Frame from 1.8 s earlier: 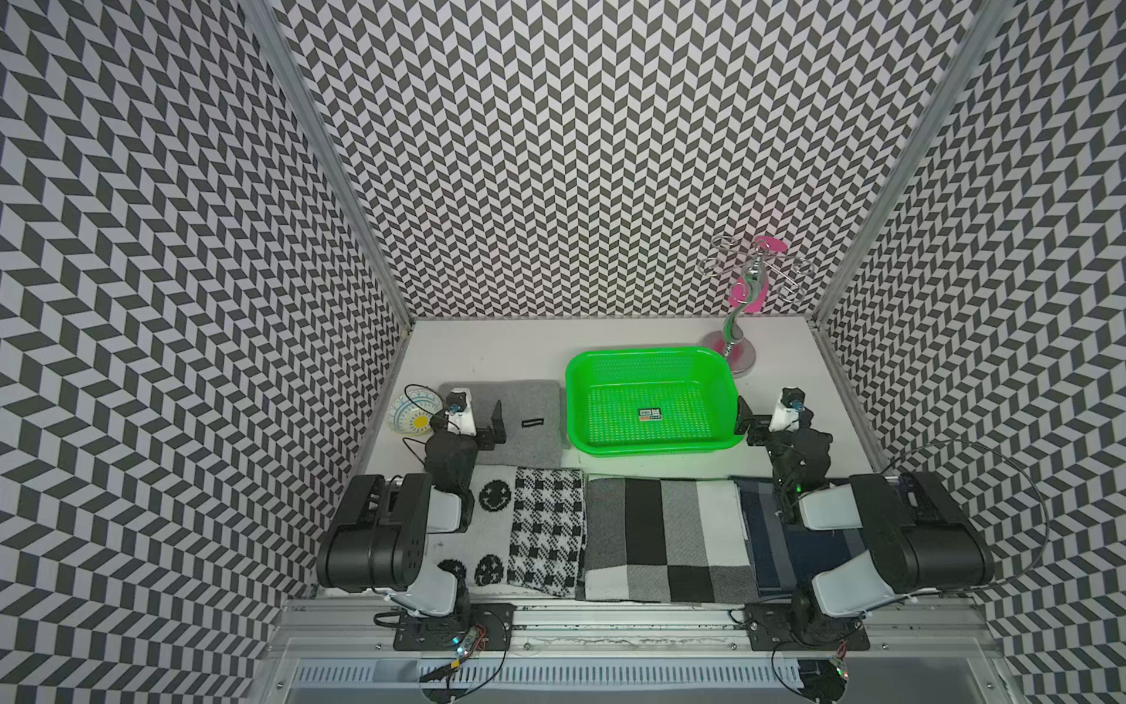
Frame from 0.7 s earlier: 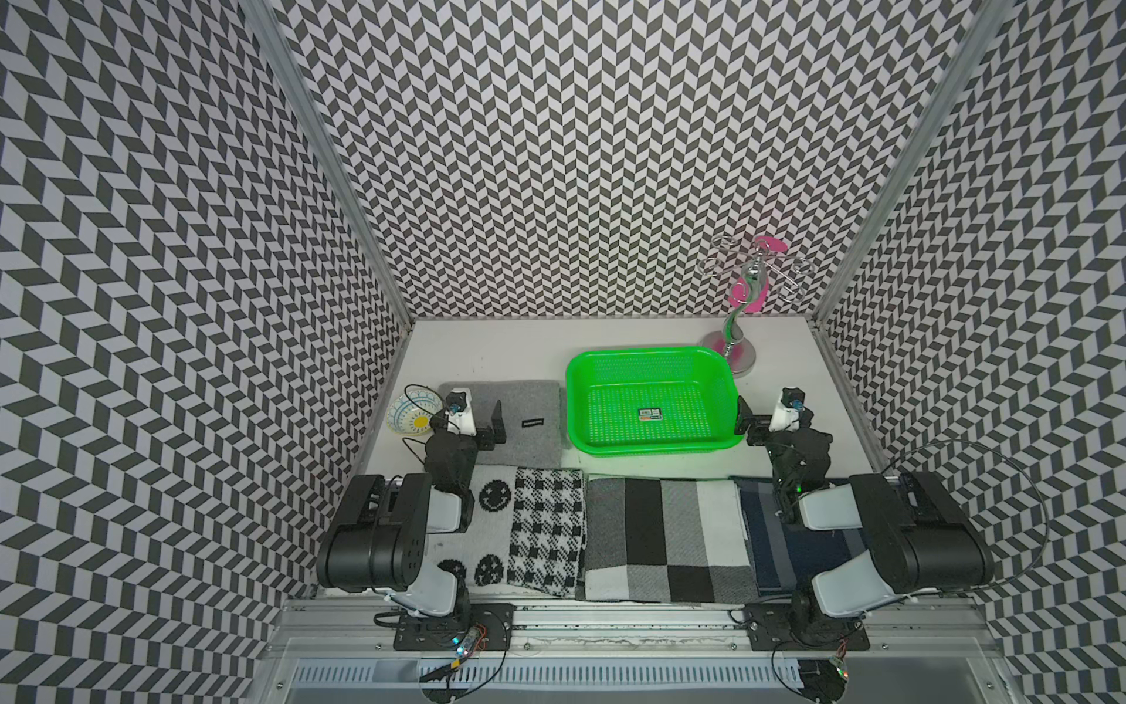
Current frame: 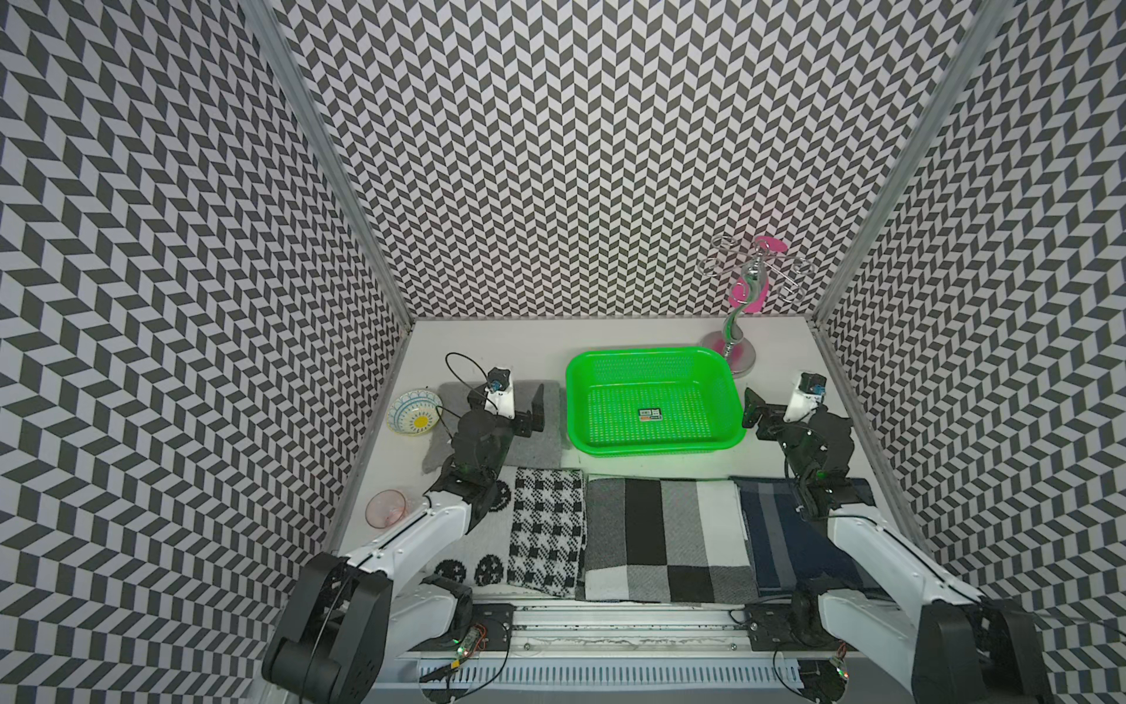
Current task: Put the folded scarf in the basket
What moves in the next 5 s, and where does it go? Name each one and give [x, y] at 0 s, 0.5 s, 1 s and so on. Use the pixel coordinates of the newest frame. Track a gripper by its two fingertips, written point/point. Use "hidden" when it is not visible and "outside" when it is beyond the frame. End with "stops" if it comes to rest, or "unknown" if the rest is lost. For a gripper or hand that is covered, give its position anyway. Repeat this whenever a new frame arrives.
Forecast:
robot's left gripper: [495, 379]/[540, 386] [534, 426]/[568, 427] [569, 476]/[596, 475] [588, 507]/[615, 504] [592, 502]/[621, 497] [581, 499]/[613, 493] [590, 492]/[621, 489] [605, 498]/[618, 498] [598, 500]/[601, 499] stops
robot's right gripper: [748, 389]/[793, 394] [736, 427]/[773, 436] [718, 453]/[749, 466] [703, 483]/[730, 494] [701, 491]/[720, 498] [708, 485]/[722, 490] [709, 488]/[722, 493] [706, 491]/[720, 497] [701, 488]/[722, 497] [698, 486]/[720, 496] [692, 491]/[706, 496]

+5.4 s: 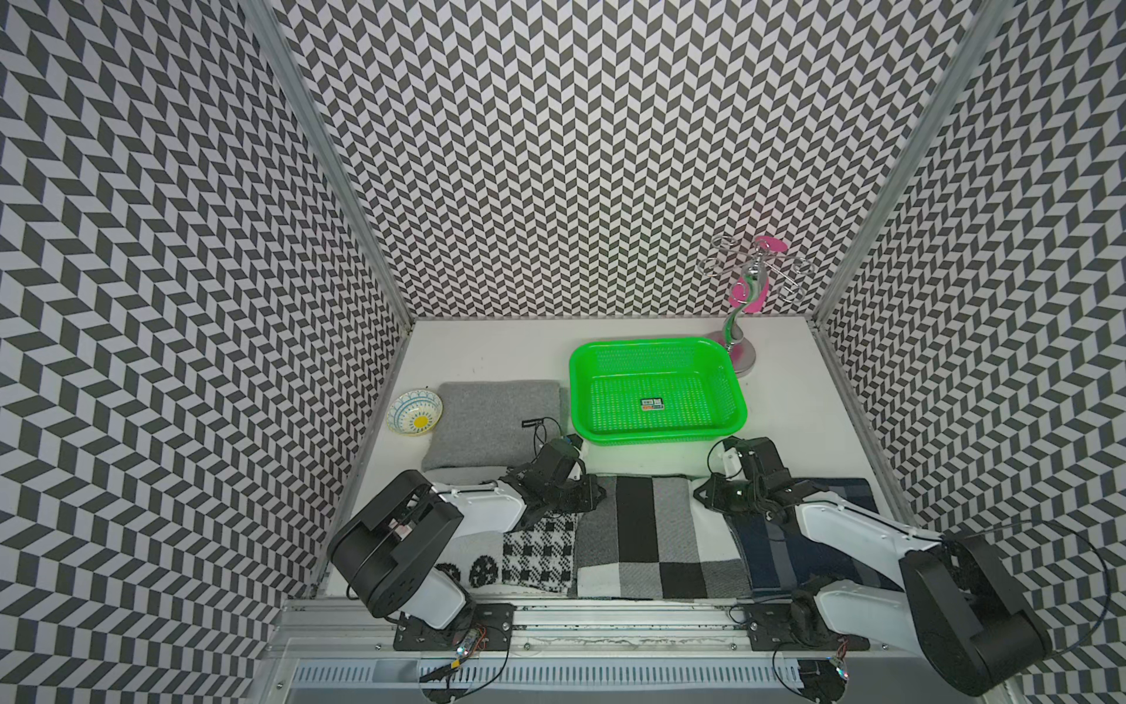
black, grey and white checked scarf: [660, 537] [660, 519] [660, 502] [661, 459] [662, 417] [662, 385] [654, 391] [651, 391] stops
robot's left gripper: [603, 496]/[605, 496] [605, 479]/[607, 478] [606, 458]/[608, 458] [618, 413]/[620, 413] [615, 368]/[617, 368] [607, 350]/[609, 350] [603, 367]/[605, 367] [602, 363]/[604, 363] [596, 363]/[605, 362] [583, 352]/[609, 348] [608, 362]/[622, 360]
robot's right gripper: [694, 495]/[698, 497] [702, 482]/[706, 483] [706, 464]/[709, 464] [713, 415]/[717, 415] [720, 365]/[725, 366] [711, 348]/[714, 348] [690, 362]/[693, 362] [692, 361]/[696, 361] [689, 360]/[709, 360] [690, 346]/[709, 346] [672, 367]/[680, 368]

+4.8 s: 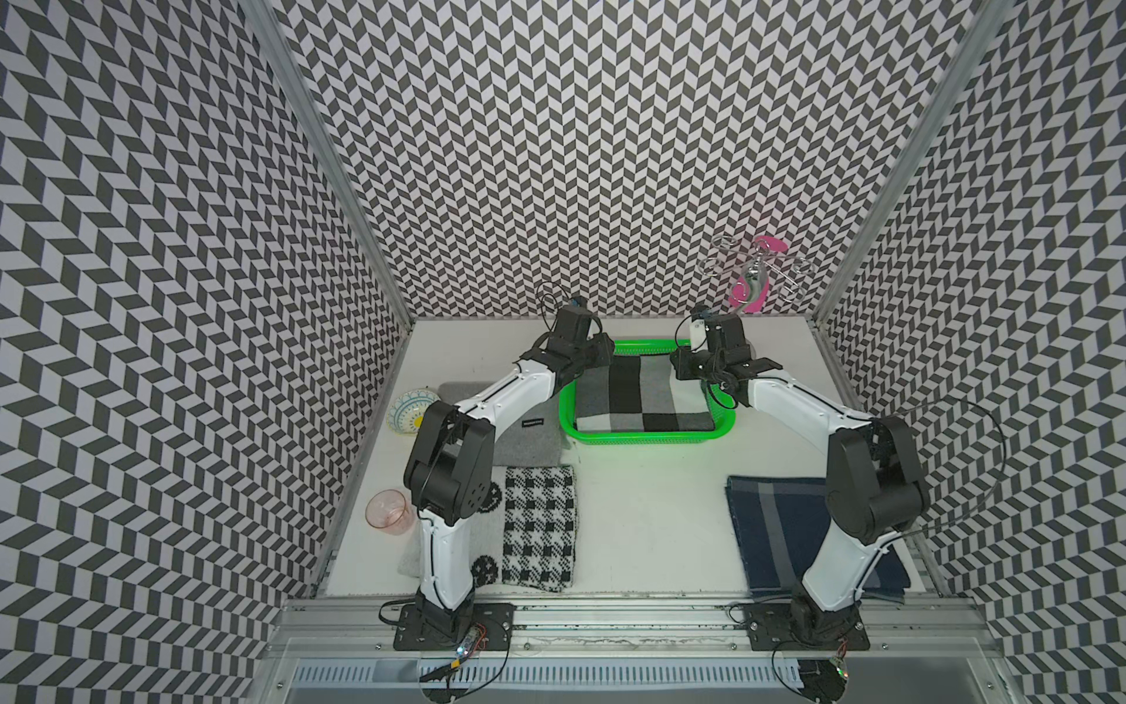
houndstooth and smiley scarf: [494, 526] [494, 526] [494, 526] [494, 526] [494, 526] [494, 526] [518, 523] [589, 514] [603, 512] stops
robot's left gripper: [600, 348]/[614, 345] [605, 375]/[619, 372] [604, 355]/[619, 353] [562, 371]/[578, 366] [544, 411]/[560, 406] [538, 412]/[554, 406] [539, 413]/[554, 407] [541, 432]/[555, 427] [539, 472]/[549, 468] [527, 490]/[547, 481] [529, 482]/[551, 473]
robot's right gripper: [673, 356]/[682, 356] [675, 372]/[683, 372] [679, 352]/[690, 352] [636, 455]/[652, 448] [593, 515]/[611, 505] [557, 520]/[575, 510] [568, 518]/[571, 516] [659, 497]/[663, 497] [660, 503]/[678, 502] stops

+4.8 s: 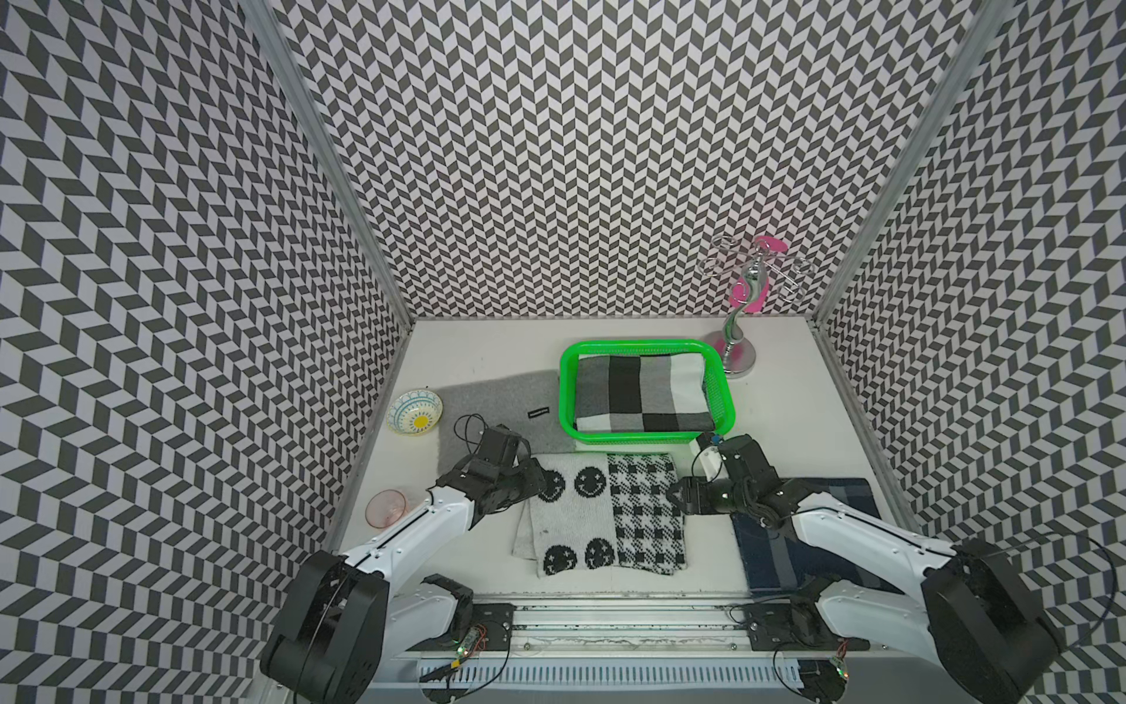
houndstooth and smiley scarf: [603, 512] [603, 512] [604, 512] [608, 513] [618, 502] [631, 468] [635, 462] [646, 416] [656, 368] stops
robot's left gripper: [526, 485]/[547, 476] [528, 487]/[551, 477] [543, 488]/[560, 481] [557, 484]/[559, 483] [569, 464]/[572, 463] [582, 426]/[585, 425] [584, 432]/[586, 432] [600, 380]/[603, 379] [611, 334]/[614, 333] [609, 345]/[611, 345] [606, 346]/[614, 344]
robot's right gripper: [667, 495]/[687, 495] [654, 496]/[674, 496] [638, 497]/[655, 496] [647, 500]/[651, 499] [658, 487]/[663, 486] [668, 452]/[673, 451] [673, 448]/[677, 447] [683, 402]/[688, 401] [699, 346]/[704, 346] [690, 353]/[695, 354] [690, 360]/[699, 360]

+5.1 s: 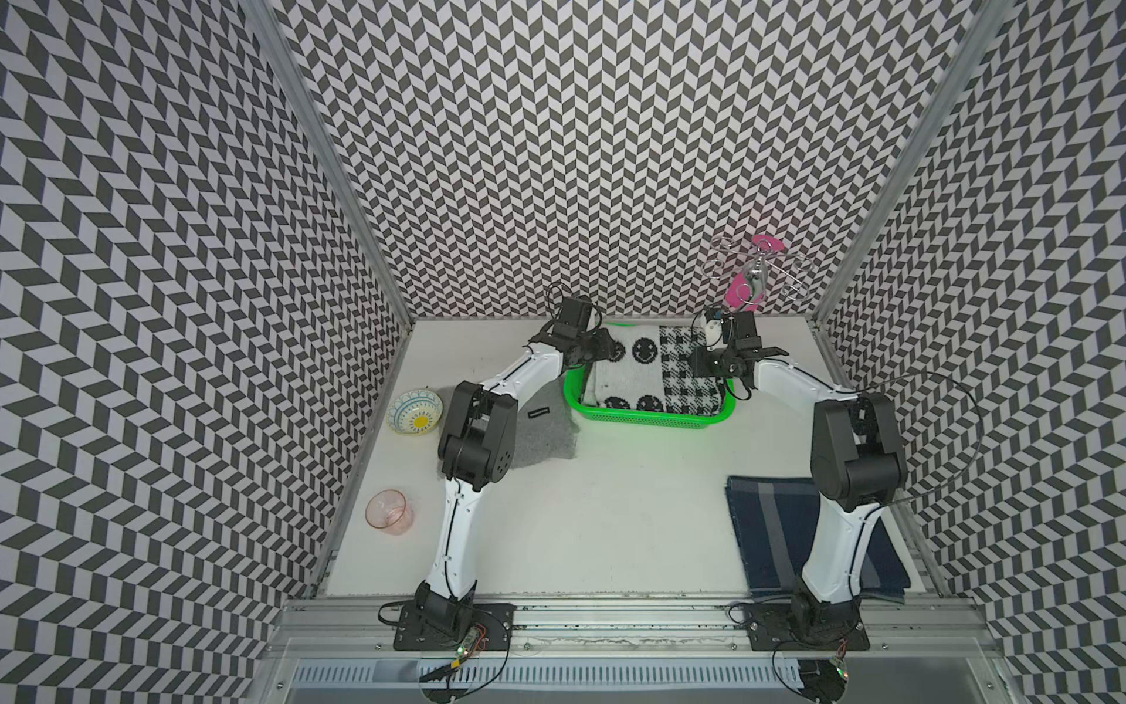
robot's left gripper: [604, 347]/[615, 344] [593, 349]/[616, 345] [591, 354]/[614, 349] [593, 382]/[615, 379] [593, 388]/[615, 385] [594, 388]/[616, 387] [606, 391]/[607, 391] [596, 383]/[597, 383] [591, 387]/[600, 386] [584, 369]/[600, 367] [544, 355]/[560, 349]
robot's right gripper: [689, 360]/[701, 360] [693, 356]/[713, 355] [700, 367]/[722, 365] [699, 360]/[719, 359] [691, 357]/[711, 355] [688, 356]/[707, 355] [687, 355]/[705, 354] [685, 359]/[703, 358] [685, 365]/[703, 364] [687, 361]/[706, 359] [668, 381]/[688, 378]

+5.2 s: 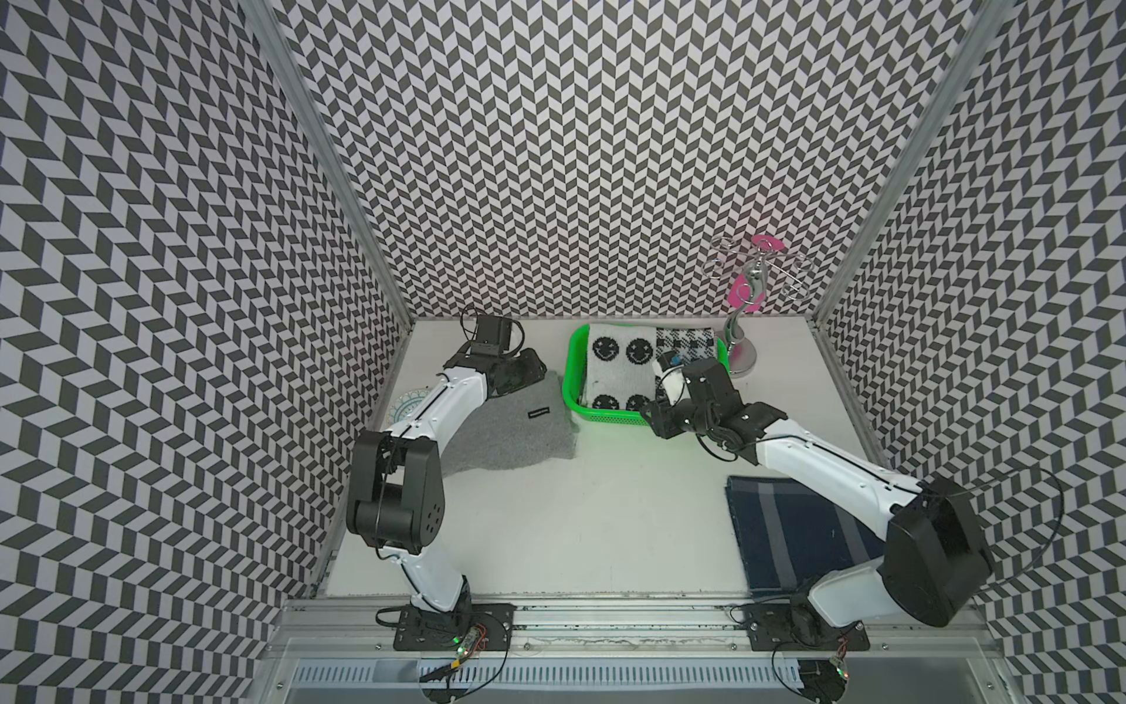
plain grey scarf: [503, 422] [503, 422] [506, 432] [513, 459] [516, 467] [514, 470] [514, 471] [539, 475] [594, 482] [612, 482] [612, 482]
robot's left gripper: [530, 374]/[545, 368] [520, 381]/[535, 374] [521, 389]/[535, 384] [542, 424]/[555, 419] [547, 430]/[562, 423] [545, 430]/[559, 423] [546, 430]/[560, 423] [548, 431]/[562, 424] [545, 433]/[560, 425] [536, 443]/[552, 434] [540, 468]/[556, 458]
robot's right gripper: [643, 410]/[662, 403] [634, 444]/[651, 436] [635, 451]/[653, 444] [632, 457]/[649, 449] [595, 483]/[614, 476] [571, 484]/[591, 480] [564, 479]/[584, 476] [577, 481]/[581, 481] [648, 481]/[652, 480] [669, 478]/[688, 480] [672, 471]/[692, 474]

